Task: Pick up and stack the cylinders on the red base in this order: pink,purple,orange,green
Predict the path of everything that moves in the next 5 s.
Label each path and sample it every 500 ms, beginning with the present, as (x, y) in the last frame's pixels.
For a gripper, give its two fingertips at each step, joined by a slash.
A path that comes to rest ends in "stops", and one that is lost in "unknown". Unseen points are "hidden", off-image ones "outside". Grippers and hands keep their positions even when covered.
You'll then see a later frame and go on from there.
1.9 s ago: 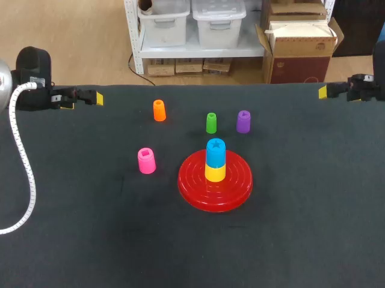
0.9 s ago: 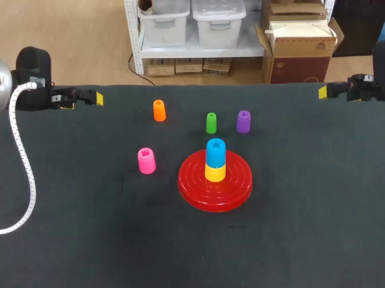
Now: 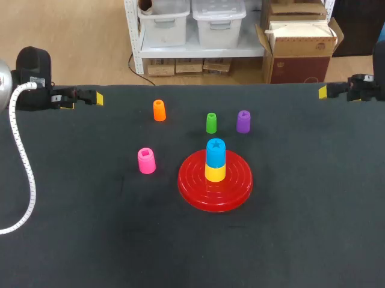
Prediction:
robot's left gripper: (73, 107)/(100, 103) (73, 107)/(100, 103) (72, 99)/(94, 107) (82, 90)/(88, 109) (89, 102)/(86, 126) (92, 104)/(93, 126) stops
robot's right gripper: (321, 95)/(348, 97) (321, 95)/(348, 97) (321, 95)/(348, 97) (321, 95)/(348, 97) (321, 95)/(348, 97) (321, 95)/(348, 97) (321, 95)/(348, 97) (288, 90)/(314, 86) (205, 119)/(225, 101) (175, 153)/(184, 125) (165, 161)/(164, 133)

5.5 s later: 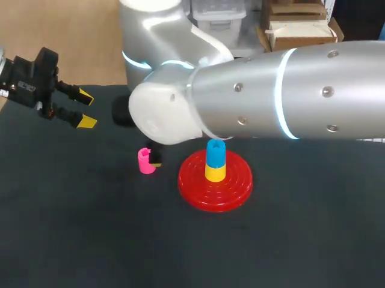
pink cylinder: (147, 161) (147, 161) (147, 161) (146, 160) (146, 151) (162, 123) (204, 115) (220, 125) (219, 131) (219, 137) (217, 142)
robot's right gripper: (156, 164)/(155, 137) (149, 163)/(148, 137) (148, 162)/(148, 143) (147, 164)/(147, 145) (148, 155)/(148, 145) (161, 119)/(162, 108) (209, 108)/(210, 98) (225, 121)/(225, 110) (219, 129)/(217, 118) (225, 135)/(222, 124) (220, 143)/(217, 131)

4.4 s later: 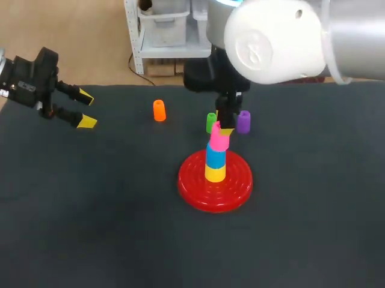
robot's right gripper: (224, 133)/(221, 122) (219, 140)/(216, 129) (223, 147)/(221, 135) (211, 122)/(212, 100) (216, 81)/(229, 63) (230, 90)/(253, 78) (240, 109)/(264, 96) (237, 118)/(260, 104) (237, 120)/(255, 109) (238, 121)/(254, 112) (238, 121)/(252, 114)

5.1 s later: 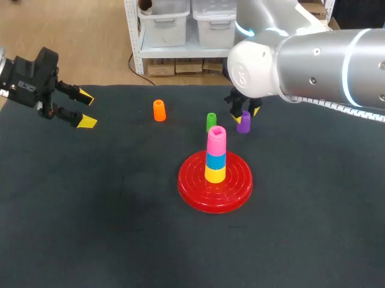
purple cylinder: (244, 122) (231, 95) (226, 79) (232, 80) (233, 90) (227, 111) (221, 124) (217, 125) stops
robot's right gripper: (239, 121)/(251, 115) (232, 84)/(241, 78) (222, 78)/(226, 69) (238, 66)/(243, 58) (233, 94)/(236, 85) (221, 118)/(223, 107) (222, 125)/(224, 115) (216, 125)/(218, 114) (216, 128)/(219, 117) (197, 104)/(204, 76) (159, 107)/(169, 85)

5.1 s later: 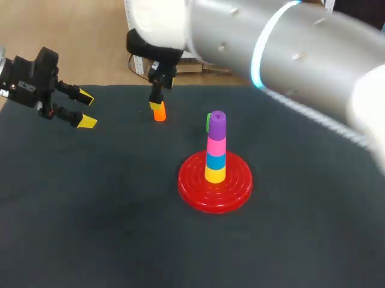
orange cylinder: (159, 110) (159, 110) (159, 110) (159, 110) (159, 110) (159, 110) (159, 110) (159, 101) (179, 79) (197, 63) (204, 73)
robot's right gripper: (157, 108)/(167, 87) (153, 111)/(167, 90) (155, 106)/(169, 85) (155, 113)/(170, 93) (152, 112)/(168, 92) (153, 114)/(168, 94) (156, 109)/(164, 99) (157, 98)/(161, 92) (175, 70)/(179, 64) (196, 56)/(199, 50) (211, 66)/(212, 60)

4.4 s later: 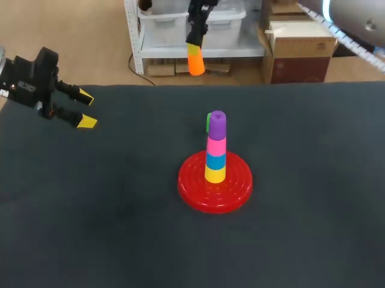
orange cylinder: (196, 61) (203, 71) (210, 81) (214, 91) (220, 94) (222, 102) (220, 108) stops
robot's right gripper: (193, 53)/(196, 48) (209, 66)/(210, 59) (214, 73)/(213, 67) (218, 85)/(216, 77) (225, 88)/(224, 79) (225, 98)/(223, 89) (220, 102)/(218, 94) (217, 105)/(215, 96) (234, 74)/(231, 49) (230, 107)/(236, 86) (212, 118)/(222, 101)

